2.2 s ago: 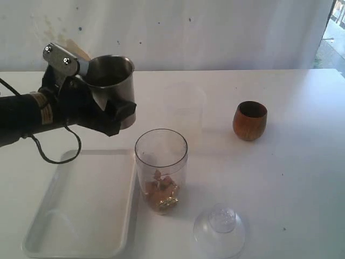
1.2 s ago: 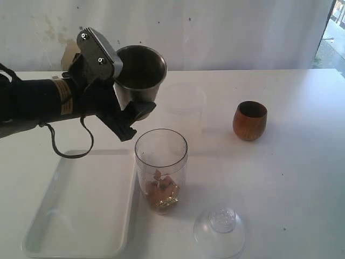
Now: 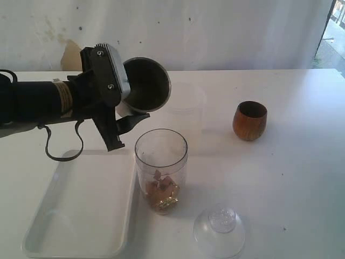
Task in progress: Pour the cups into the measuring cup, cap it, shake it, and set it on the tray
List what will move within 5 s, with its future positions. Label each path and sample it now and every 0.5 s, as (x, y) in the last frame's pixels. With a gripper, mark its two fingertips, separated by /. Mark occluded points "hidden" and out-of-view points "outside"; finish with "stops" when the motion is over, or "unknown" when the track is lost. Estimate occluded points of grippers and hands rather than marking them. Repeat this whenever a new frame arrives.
steel cup: (141, 87) (142, 92) (143, 99) (143, 103) (143, 103) (143, 104) (144, 95) (143, 94) (142, 88) (128, 74) (102, 79)
robot's left gripper: (135, 77)/(147, 114) (136, 77)/(143, 116) (139, 77)/(140, 116) (141, 77)/(137, 115) (143, 74)/(138, 112) (145, 74)/(136, 110) (142, 65)/(138, 104) (143, 64)/(136, 101) (142, 63)/(137, 101) (124, 69)/(146, 98) (86, 88)/(115, 96)

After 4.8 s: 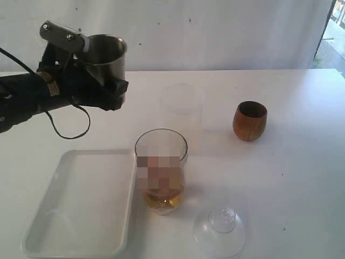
steel cup: (106, 69) (95, 94) (101, 115) stops
robot's left gripper: (95, 74)/(125, 87) (89, 98)/(116, 105) (96, 115)/(121, 123) (95, 113)/(123, 124) (87, 107)/(122, 122) (82, 108)/(117, 122) (80, 115)/(116, 130) (69, 122)/(107, 137) (44, 132)/(87, 151) outside/(56, 107) outside

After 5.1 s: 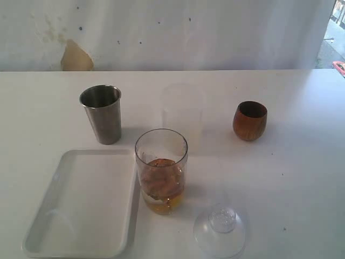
robot's right gripper: outside outside outside outside outside outside outside outside outside outside (303, 145)/(344, 139)

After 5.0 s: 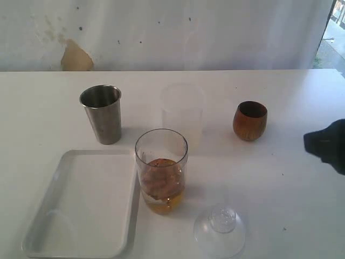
clear domed lid: (220, 230) (220, 230) (220, 230) (220, 230) (220, 231) (219, 225) (200, 190) (181, 156) (166, 129) (164, 134) (163, 139)
robot's right gripper: (303, 145)/(344, 139) (216, 210)/(242, 192) (212, 217)/(237, 192) (213, 224)/(236, 200) (209, 226)/(228, 209) (214, 219)/(231, 201) (220, 161)/(240, 144) (172, 105)/(196, 94) (156, 114)/(178, 103) (154, 120)/(176, 109) (152, 123)/(174, 112)

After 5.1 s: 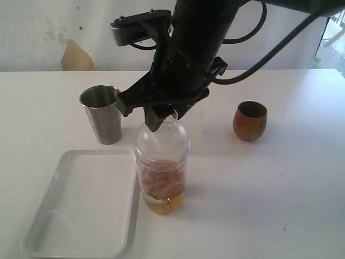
robot's right gripper: (151, 125)/(174, 114) (151, 126)/(173, 115) (153, 129)/(174, 118) (151, 137)/(177, 121) (151, 141)/(178, 123) (147, 101)/(163, 92) (155, 118)/(155, 118) (155, 128)/(155, 128) (155, 129)/(155, 129) (139, 123)/(160, 109) (116, 80)/(158, 53)

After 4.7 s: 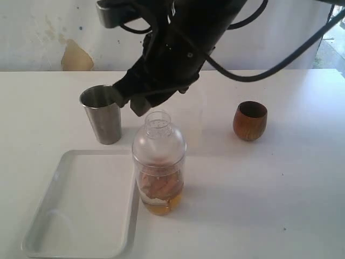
robot's right gripper: (134, 110)/(156, 96) (115, 81)/(159, 49) (80, 26)/outside (140, 157)/(181, 116) (152, 249)/(177, 190) (179, 225)/(210, 180) (192, 205)/(225, 172) (198, 201)/(232, 174) (201, 200)/(237, 177) (253, 195)/(301, 187) (235, 195)/(280, 183)

